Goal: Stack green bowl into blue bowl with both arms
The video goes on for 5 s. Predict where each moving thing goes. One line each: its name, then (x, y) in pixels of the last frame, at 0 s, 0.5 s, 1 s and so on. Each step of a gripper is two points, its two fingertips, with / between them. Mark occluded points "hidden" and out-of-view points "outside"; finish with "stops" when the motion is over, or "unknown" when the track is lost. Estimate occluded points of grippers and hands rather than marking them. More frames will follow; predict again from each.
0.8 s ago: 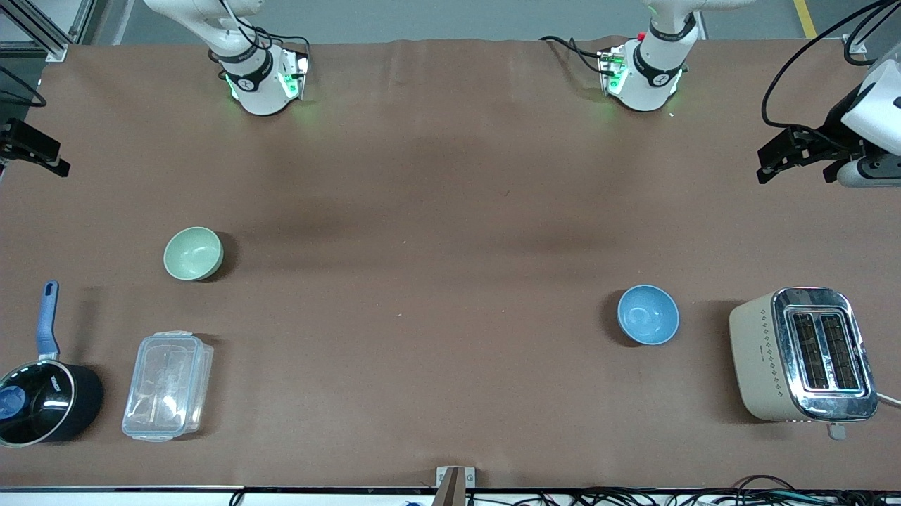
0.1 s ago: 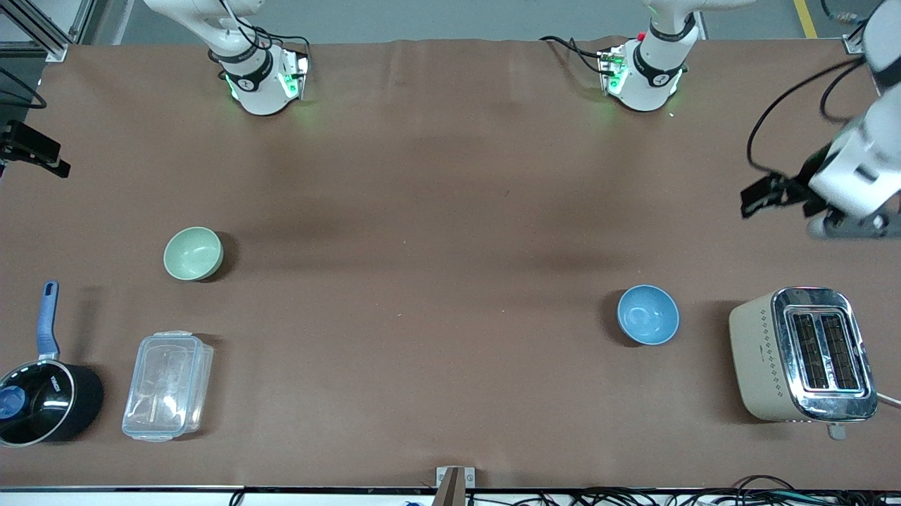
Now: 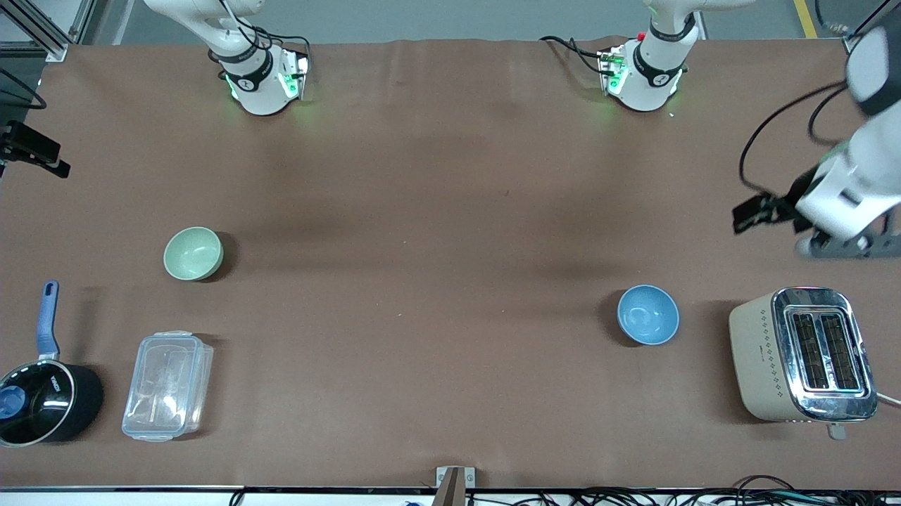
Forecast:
blue bowl: (648, 315) (648, 315) (648, 315) (624, 319) (530, 296) (455, 264) (439, 254) stops
green bowl: (193, 253) (193, 253) (193, 253) (193, 253) (193, 253) (193, 253) (193, 253) (190, 252) (216, 254) (302, 259) (362, 256)
robot's left gripper: (736, 231)/(791, 230) (679, 306)/(723, 306) (658, 319)/(686, 318) (664, 322)/(666, 322) (554, 302)/(556, 302) (467, 255)/(469, 255) (461, 264)/(476, 263) (559, 302)/(602, 289) (714, 254)/(771, 247) (752, 191)/(812, 188) (750, 178)/(809, 176)
robot's right gripper: (5, 173)/(66, 172) (19, 191)/(75, 192) (61, 215)/(103, 221) (113, 237)/(145, 243) (138, 241)/(165, 247) (153, 246)/(176, 251) (171, 245)/(178, 247) (173, 247)/(174, 247) (186, 245)/(187, 246) (280, 249)/(282, 249) (364, 235)/(365, 236)

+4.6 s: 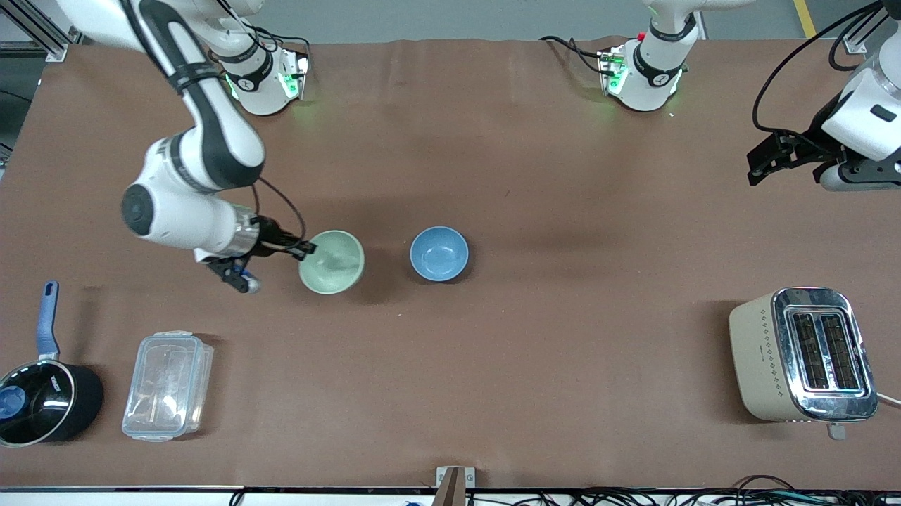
green bowl: (332, 261) (373, 254) (415, 247) (437, 245) stops
robot's left gripper: (753, 182)/(812, 180) (748, 178)/(808, 176) (749, 179)/(808, 177) (749, 179)/(807, 177) (752, 178)/(811, 176) (753, 179)/(813, 176) (754, 179)/(813, 177) (754, 177)/(814, 175) (753, 174)/(814, 172) (756, 166)/(817, 165) (757, 164)/(819, 163)
robot's right gripper: (310, 247)/(311, 248) (382, 230)/(384, 231) (409, 231)/(410, 232) (420, 227)/(421, 228) (419, 229)/(421, 231) (420, 232)/(423, 234) (415, 230)/(427, 239) (343, 233)/(376, 252) (194, 224)/(239, 234) (61, 194)/(115, 193) outside/(63, 181)

